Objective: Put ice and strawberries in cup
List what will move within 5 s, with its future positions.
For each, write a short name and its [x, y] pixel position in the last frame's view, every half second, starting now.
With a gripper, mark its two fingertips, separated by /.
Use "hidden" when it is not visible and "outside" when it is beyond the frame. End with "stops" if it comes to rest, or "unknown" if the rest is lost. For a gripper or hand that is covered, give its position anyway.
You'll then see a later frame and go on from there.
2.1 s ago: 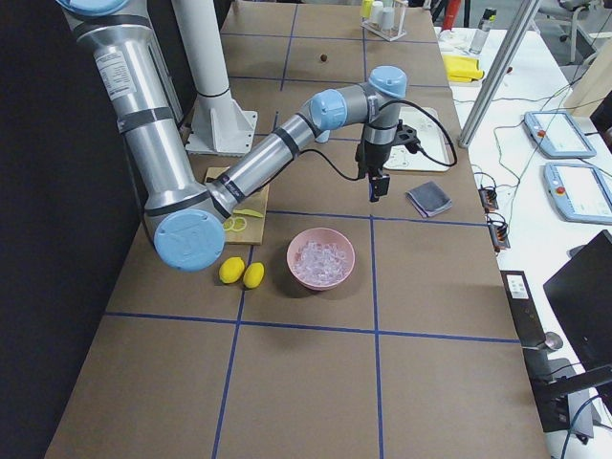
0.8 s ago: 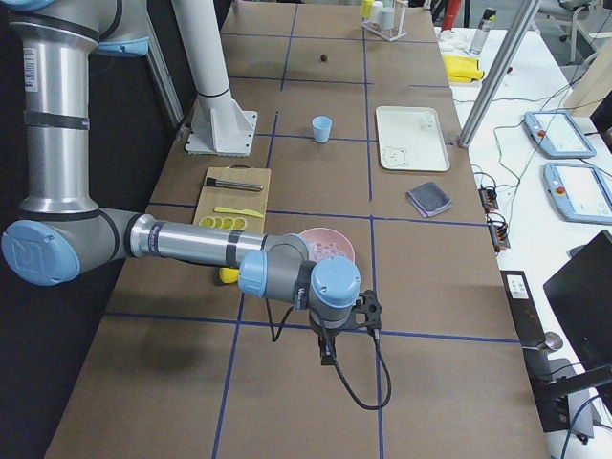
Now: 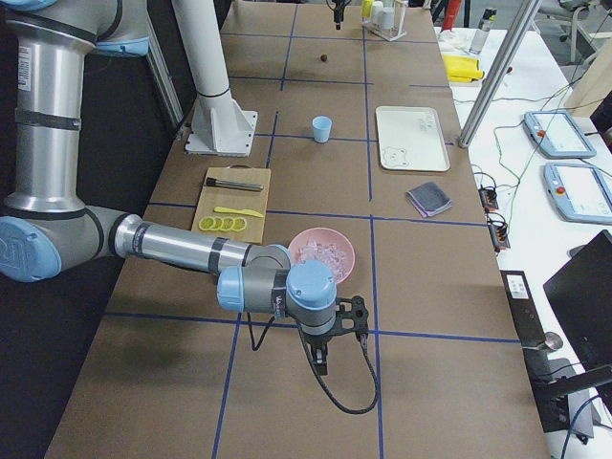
small red strawberry: [323, 57] [323, 57] [323, 57] [323, 57] [323, 57] [322, 54] [321, 47] [319, 41] [320, 46] [320, 50] [322, 69]
right gripper: [338, 30]/[338, 29] [328, 47]/[330, 45] [322, 58]/[324, 57] [322, 59]/[324, 57] [322, 59]/[324, 57] [321, 56]/[323, 54] [320, 49]/[322, 47] [318, 43]/[320, 41] [319, 48]/[321, 46] [319, 52]/[321, 50] [322, 71]/[323, 69]

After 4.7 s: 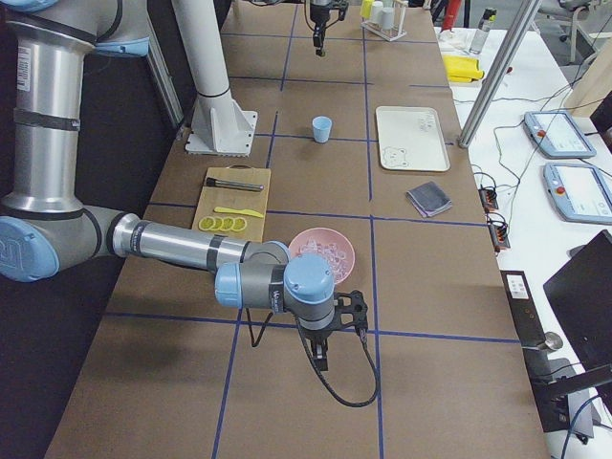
small red strawberry: [320, 53] [324, 83] [326, 106] [324, 114] [322, 122] stops
right gripper: [319, 54]/[321, 53] [324, 85]/[325, 83] [327, 105]/[328, 103] [327, 104]/[328, 101] [327, 103]/[327, 99] [333, 85]/[333, 82] [344, 53]/[344, 51] [355, 22]/[355, 20] outside outside outside

